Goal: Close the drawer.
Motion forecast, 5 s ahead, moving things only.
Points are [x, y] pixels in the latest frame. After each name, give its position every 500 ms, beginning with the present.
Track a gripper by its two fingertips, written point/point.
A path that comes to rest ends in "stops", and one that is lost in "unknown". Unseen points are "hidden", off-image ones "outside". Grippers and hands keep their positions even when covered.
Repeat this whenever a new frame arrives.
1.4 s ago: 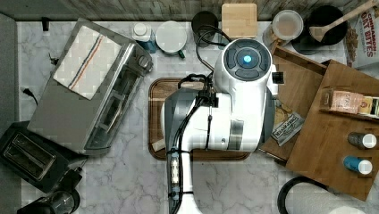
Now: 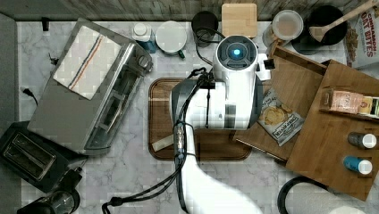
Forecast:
wooden drawer: [281, 104] [281, 104] [281, 104] [281, 104] [281, 104] [283, 105] [297, 111] [317, 120] [324, 123] [326, 124] [329, 125]
bag of potato chips: [277, 117] [277, 117] [277, 117] [277, 117] [277, 117] [279, 118] [293, 124] hidden hidden hidden hidden
robot gripper: [229, 83]/[229, 89] [223, 83]/[223, 88] [222, 83]/[222, 89] [229, 85]/[228, 90] [237, 86]/[236, 91] [247, 88]/[246, 93] [267, 94]/[265, 99] [290, 104]/[288, 108] [297, 107]/[295, 112] [300, 108]/[298, 113] [303, 110]/[301, 115]

